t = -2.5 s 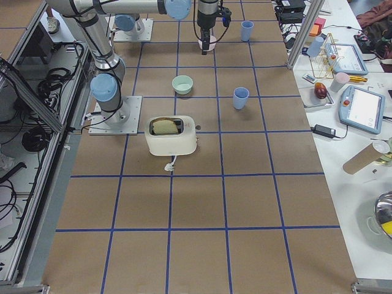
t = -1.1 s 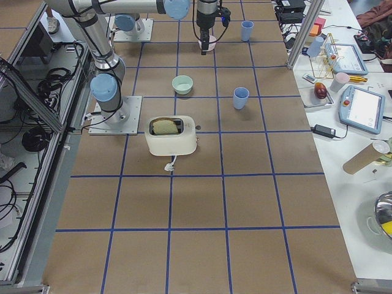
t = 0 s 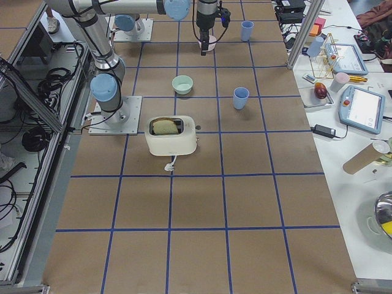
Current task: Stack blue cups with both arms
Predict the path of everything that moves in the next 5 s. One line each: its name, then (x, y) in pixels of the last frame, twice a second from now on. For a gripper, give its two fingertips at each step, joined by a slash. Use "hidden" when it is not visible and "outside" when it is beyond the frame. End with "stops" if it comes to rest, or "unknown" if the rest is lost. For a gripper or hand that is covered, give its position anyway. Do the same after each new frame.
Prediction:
blue cup: (247, 31) (247, 31) (247, 31) (247, 31) hidden hidden (247, 31) (243, 32) (239, 33) (230, 38) (218, 48)
robot's left gripper: outside outside outside (243, 4)/(244, 12) (249, 18)/(250, 25) (246, 24)/(246, 31) (245, 29)/(245, 33) (245, 30)/(245, 30) (242, 29)/(242, 30) (229, 39)/(230, 39) (220, 47)/(220, 48)
robot's right gripper: (202, 43)/(203, 55) (202, 43)/(203, 55) (203, 44)/(204, 57) (217, 58)/(219, 71) (237, 81)/(242, 94) (246, 89)/(251, 102) (245, 93)/(249, 106) (245, 94)/(248, 107) (244, 93)/(247, 106) (244, 97)/(245, 107) (242, 102)/(242, 103)

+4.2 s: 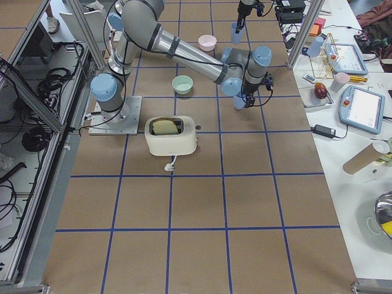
blue cup: (239, 98) (239, 98) (240, 96) (241, 92) (239, 84) (230, 66) (221, 49) (210, 43) (209, 44) stops
blue cup: (237, 33) (224, 43) (216, 50) (211, 56) (208, 60) stops
robot's left gripper: (236, 34)/(236, 34) (224, 42)/(224, 43) (216, 52)/(216, 52) (212, 57)/(212, 58) (213, 53)/(215, 59) (224, 23)/(229, 30) outside/(221, 2) outside outside stops
robot's right gripper: (244, 94)/(246, 107) (243, 100)/(244, 105) (243, 100)/(243, 101) (244, 95)/(244, 96) (244, 93)/(244, 94) (236, 74)/(236, 75) (220, 48)/(220, 49) (211, 45)/(211, 45) (210, 46)/(210, 46) stops

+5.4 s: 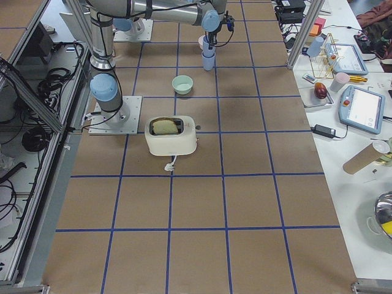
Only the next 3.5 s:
robot's right gripper: (210, 49)/(210, 49) (210, 44)/(212, 52) (217, 38)/(218, 50) (214, 39)/(214, 51) (210, 43)/(209, 55) (206, 41)/(206, 53) stops

